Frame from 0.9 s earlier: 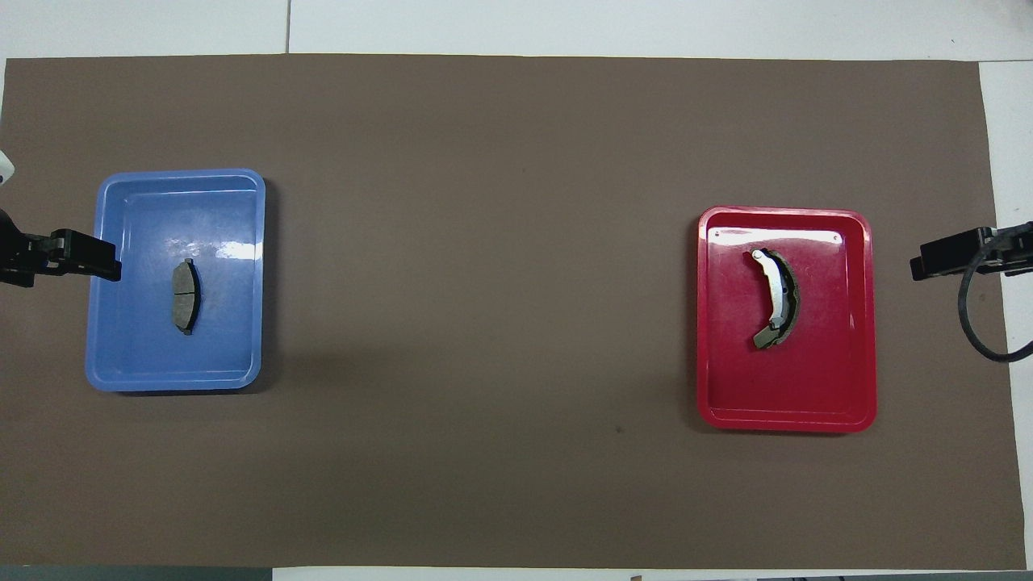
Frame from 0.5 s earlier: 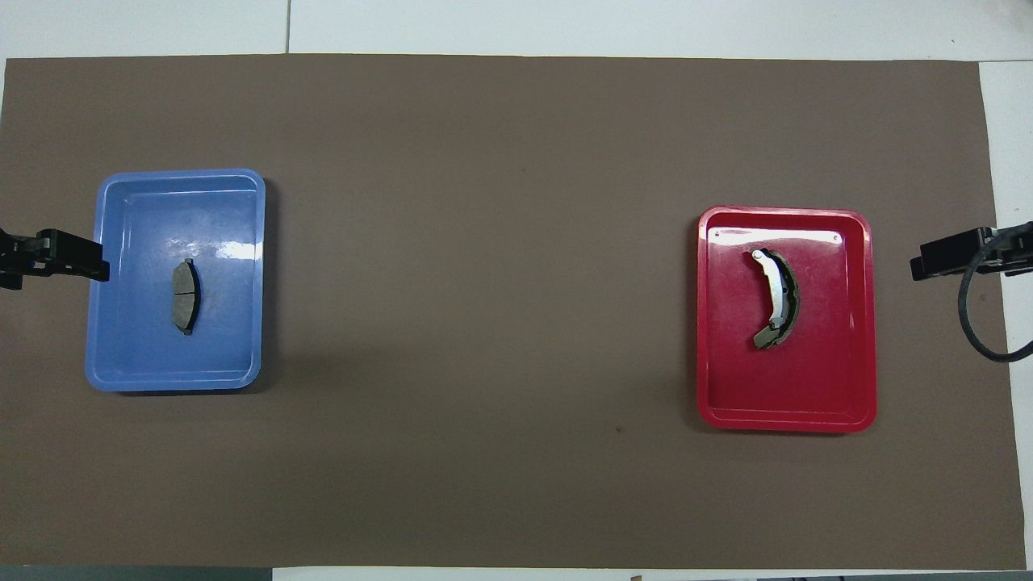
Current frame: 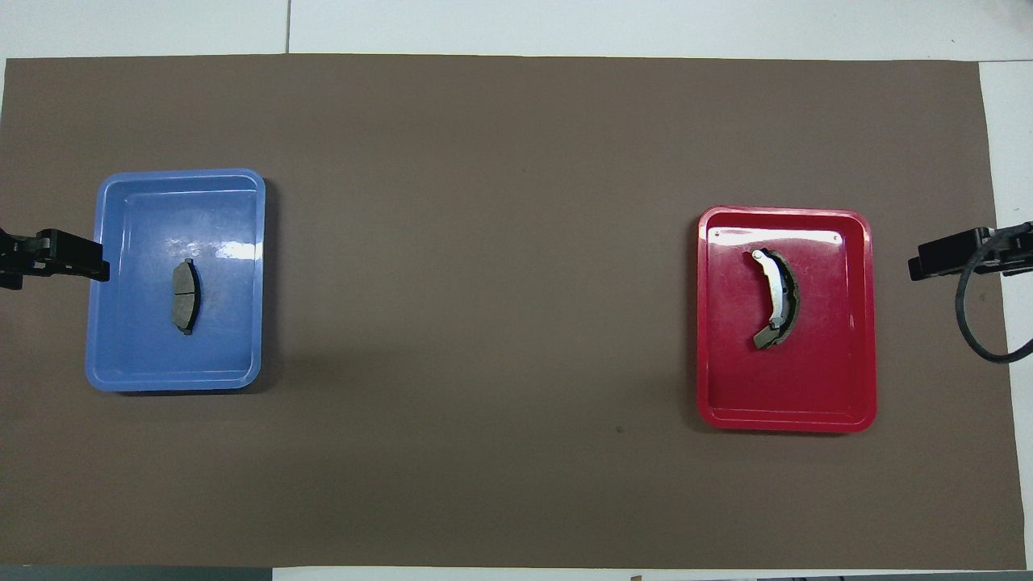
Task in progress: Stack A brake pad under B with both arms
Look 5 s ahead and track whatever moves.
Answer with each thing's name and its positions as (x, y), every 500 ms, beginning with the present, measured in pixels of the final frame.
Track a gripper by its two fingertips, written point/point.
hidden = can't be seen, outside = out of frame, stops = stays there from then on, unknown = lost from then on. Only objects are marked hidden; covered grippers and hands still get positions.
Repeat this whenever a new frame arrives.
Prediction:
small dark brake pad: (186, 297) (186, 297) (186, 297) (186, 297) (186, 297) (186, 297) (186, 297) (186, 297) (176, 290) (223, 270) (353, 276)
curved brake shoe with silver rib: (776, 299) (776, 299) (776, 299) (776, 299) (776, 299) (776, 299) (776, 299) (776, 299) (776, 299) (782, 293) (822, 274)
robot's left gripper: (97, 270)/(15, 279) (97, 270)/(15, 279) (97, 270)/(15, 279) (98, 273)/(17, 282) (115, 259)/(37, 266) (175, 272)/(109, 275) (193, 285)/(136, 286) (205, 300)/(152, 301) (187, 295)/(163, 296) (210, 263)/(183, 263) (371, 273)/(345, 273)
robot's right gripper: (1004, 264)/(917, 269) (999, 264)/(913, 269) (997, 264)/(911, 270) (998, 264)/(911, 270) (995, 264)/(908, 270) (979, 266)/(895, 272) (877, 288)/(809, 293) (818, 289)/(760, 293) (808, 295)/(756, 298) (794, 297)/(768, 299) (846, 268)/(816, 271)

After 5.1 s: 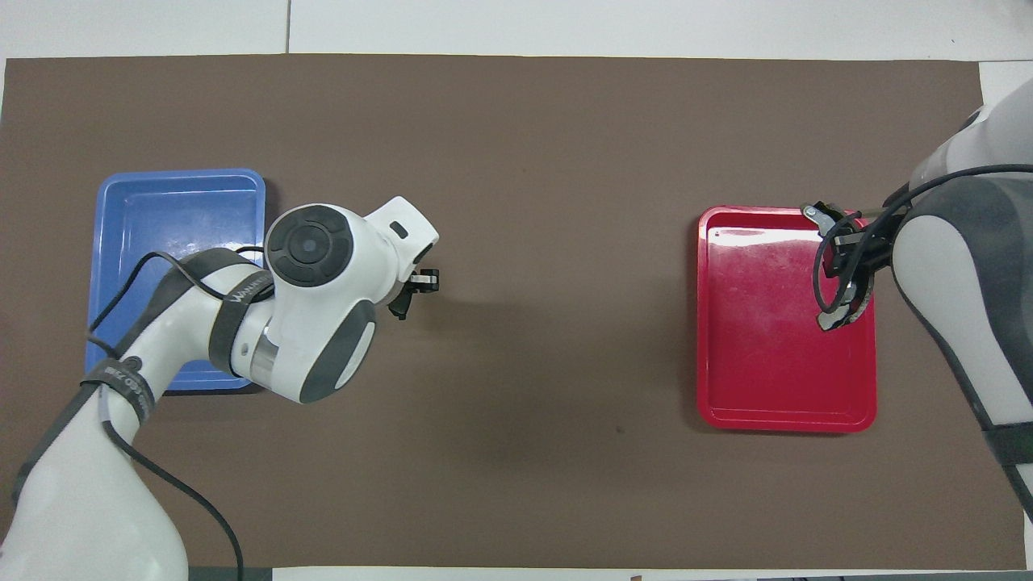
small dark brake pad: (402, 282) (470, 300) (470, 300) (470, 300) hidden hidden hidden hidden hidden hidden (470, 300)
curved brake shoe with silver rib: (839, 266) (837, 264) (801, 261) (668, 261) hidden (473, 284) (473, 292) hidden hidden hidden (468, 310)
robot's left gripper: (411, 282)/(386, 282) (480, 301)/(457, 301) (483, 291)/(431, 292) (375, 248)/(313, 251) (239, 237)/(170, 243) (123, 239)/(42, 248) (63, 244)/outside (68, 252)/outside (67, 252)/outside (75, 252)/outside (76, 252)/outside
robot's right gripper: (863, 265)/(831, 268) (864, 265)/(831, 268) (839, 258)/(807, 263) (649, 266)/(618, 267) (497, 280)/(471, 281) (494, 284)/(468, 285) (499, 298)/(474, 299) (493, 311)/(467, 312) (497, 306)/(459, 308) (549, 265)/(488, 266) (882, 228)/(805, 222)

